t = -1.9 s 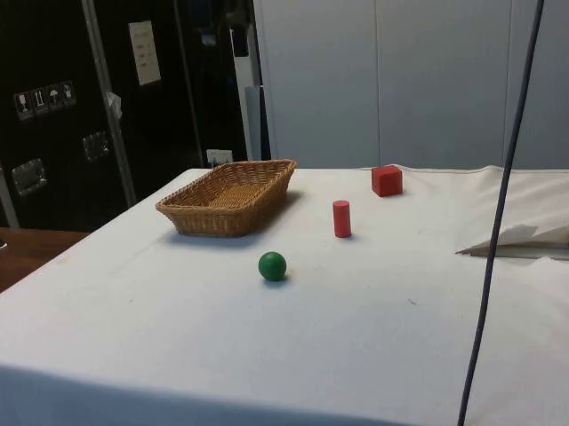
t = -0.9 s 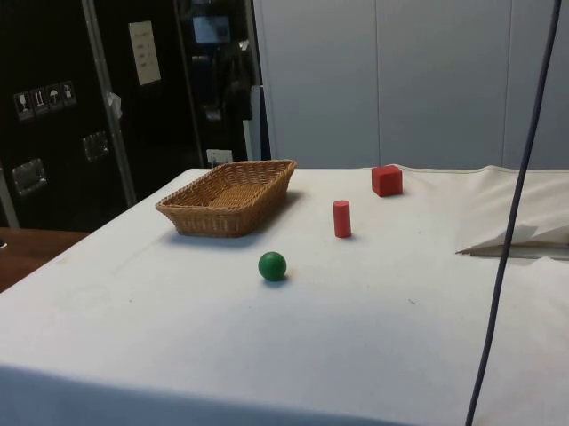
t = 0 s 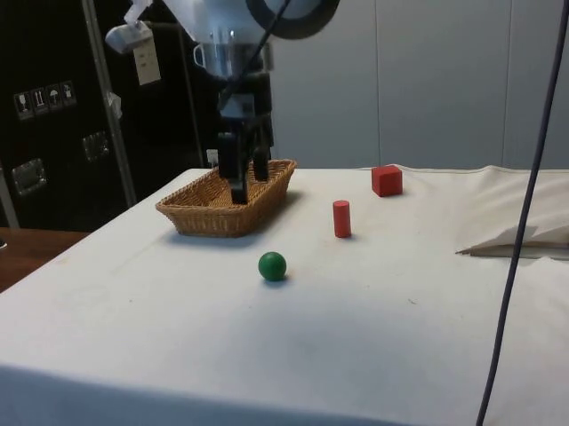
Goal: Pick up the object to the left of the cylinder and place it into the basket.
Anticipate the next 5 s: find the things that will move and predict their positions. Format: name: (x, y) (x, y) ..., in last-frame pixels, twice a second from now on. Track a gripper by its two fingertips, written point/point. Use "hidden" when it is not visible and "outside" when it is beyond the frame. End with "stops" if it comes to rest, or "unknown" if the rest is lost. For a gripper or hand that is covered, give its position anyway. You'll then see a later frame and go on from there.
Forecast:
green ball: (272, 266) (272, 266) (272, 266) (272, 266) (272, 266) (274, 264) (275, 257) (270, 243) (262, 222) (253, 201) (239, 179)
black robot gripper: (240, 201)/(261, 178) (247, 231)/(268, 203) (254, 254)/(274, 225) (262, 265)/(282, 235) (267, 275)/(287, 244) (270, 278)/(285, 250) (271, 273)/(280, 250) (265, 260)/(275, 237) (257, 239)/(268, 217) (248, 217)/(259, 195) (234, 195)/(245, 176)

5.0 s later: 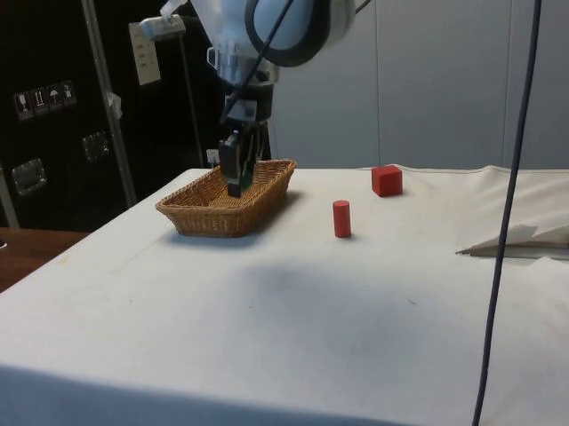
green ball: (239, 179) (237, 172) (236, 165) (234, 158) (238, 159) (238, 168) (239, 182) (241, 191) (246, 195) (250, 196) (252, 196)
black robot gripper: (234, 195)/(245, 176) (233, 187)/(243, 169) (231, 178)/(241, 162) (230, 170)/(239, 155) (235, 170)/(243, 156) (235, 179)/(243, 164) (235, 193)/(244, 177) (238, 203)/(247, 187) (235, 206)/(252, 185) (234, 194)/(252, 174) (232, 180)/(251, 162)

